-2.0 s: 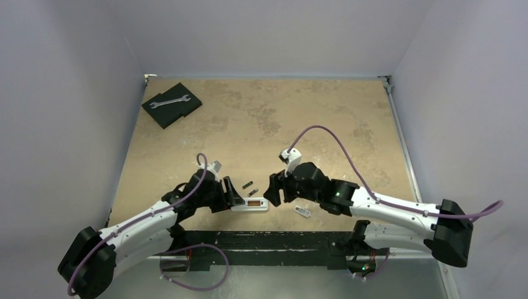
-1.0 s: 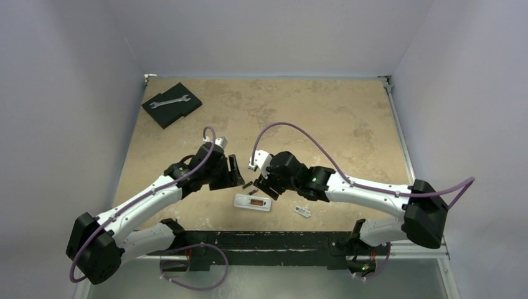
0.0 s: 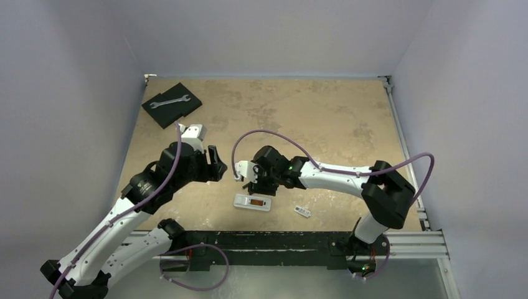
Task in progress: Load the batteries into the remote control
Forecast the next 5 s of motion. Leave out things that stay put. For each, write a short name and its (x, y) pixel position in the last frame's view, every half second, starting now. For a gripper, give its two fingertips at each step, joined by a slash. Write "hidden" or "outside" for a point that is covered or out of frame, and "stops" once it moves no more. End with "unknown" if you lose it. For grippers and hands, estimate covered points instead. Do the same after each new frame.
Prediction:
robot's left gripper: (212, 166)/(226, 167) (203, 164)/(220, 165) stops
robot's right gripper: (262, 190)/(263, 175) (264, 190)/(262, 177) (261, 190)/(259, 178) (260, 192)/(258, 181) (260, 194)/(258, 183) (258, 196)/(256, 185) (253, 197)/(251, 188) (251, 196)/(250, 191) (253, 193)/(253, 191) (260, 192)/(261, 190) (263, 193)/(264, 191)

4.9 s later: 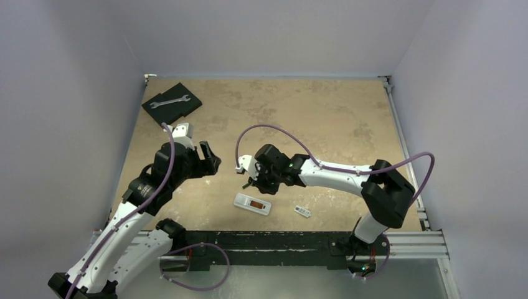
robot's left gripper: (202, 162)/(220, 160) (202, 162)/(220, 160) (202, 163)/(220, 161) (202, 163)/(219, 161) (202, 162)/(219, 160) (202, 162)/(219, 160) (202, 162)/(220, 160) (202, 162)/(220, 160) (202, 162)/(220, 160) (207, 164)/(223, 162) (217, 178)/(232, 175)
robot's right gripper: (261, 191)/(262, 189) (261, 197)/(262, 195) (257, 205)/(258, 203) (256, 206)/(256, 204) (254, 206)/(255, 204) (253, 207)/(255, 203) (253, 207)/(255, 203) (253, 206)/(255, 202) (251, 199)/(254, 194) (253, 193)/(257, 188) (261, 196)/(266, 191)

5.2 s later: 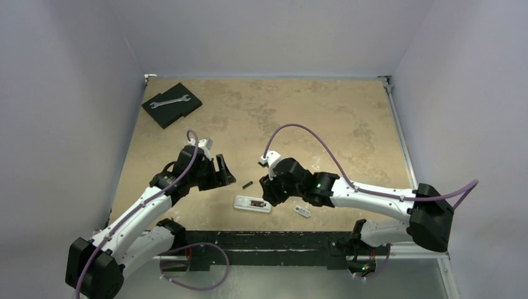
robot's left gripper: (221, 183)/(235, 180) (229, 194)/(243, 191) (230, 200)/(243, 197) (234, 201)/(245, 199) stops
robot's right gripper: (263, 197)/(270, 190) (262, 199)/(268, 194) (262, 204)/(268, 200) (262, 206)/(267, 203) (260, 204)/(264, 202) (260, 205)/(263, 203) stops

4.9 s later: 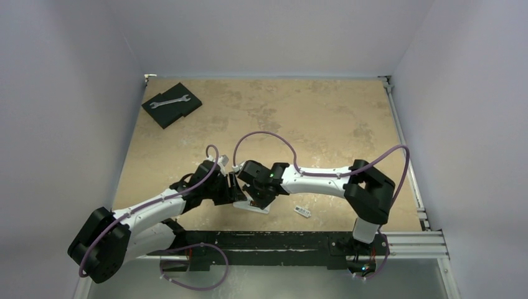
white remote control: (252, 205) (252, 205) (252, 205) (252, 204) (252, 204) (254, 204) (255, 205) (255, 206) (261, 206) (267, 208) (268, 208)
robot's left gripper: (237, 201)/(246, 199) (236, 201)/(246, 199) (235, 202)/(245, 200) (233, 202)/(244, 200) (234, 206)/(245, 203) (239, 210)/(249, 206) (242, 210)/(252, 206) (248, 204)/(258, 200) (259, 200)/(269, 197) (272, 199)/(282, 198) (268, 197)/(279, 198)
robot's right gripper: (260, 206)/(260, 206) (259, 205)/(259, 205) (258, 203)/(258, 203) (260, 197)/(262, 196) (264, 194)/(267, 191) (268, 193)/(270, 192) (268, 195)/(269, 195) (263, 205)/(263, 205) (269, 205)/(270, 204) (277, 202)/(280, 200) (280, 197)/(284, 194)

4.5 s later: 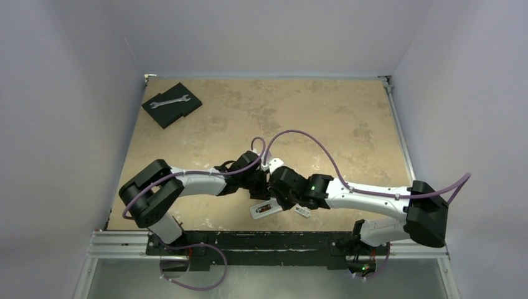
robot's left gripper: (272, 199)/(283, 198) (266, 197)/(278, 198) (252, 182)/(266, 184) (237, 187)/(248, 187) (226, 176)/(237, 176) (214, 170)/(223, 169) (208, 169)/(218, 169) stops
robot's right gripper: (278, 202)/(281, 200) (280, 196)/(284, 193) (279, 185)/(285, 181) (270, 179)/(280, 170) (257, 181)/(266, 166) (252, 184)/(255, 167) (247, 183)/(246, 169) (248, 187)/(246, 174) (247, 185)/(247, 175) (248, 186)/(248, 179) (248, 185)/(248, 185)

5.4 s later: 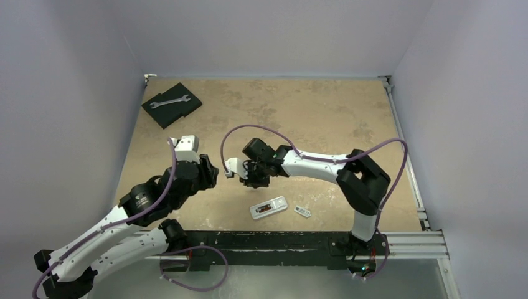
robot's left gripper: (208, 170)/(218, 170) (210, 171)/(220, 171) (210, 171)/(221, 171) (210, 171)/(221, 171) (210, 171)/(221, 171) (210, 171)/(221, 171) (210, 171)/(221, 171) (210, 171)/(221, 171) (210, 171)/(221, 171) (212, 172)/(223, 172) (223, 183)/(233, 184)
robot's right gripper: (254, 185)/(254, 185) (266, 184)/(266, 184) (272, 195)/(272, 195) (270, 202)/(270, 202) (269, 208)/(269, 207) (270, 210)/(269, 208) (269, 209)/(268, 205) (267, 210)/(266, 207) (267, 209)/(267, 204) (265, 201)/(265, 197) (268, 195)/(270, 192)

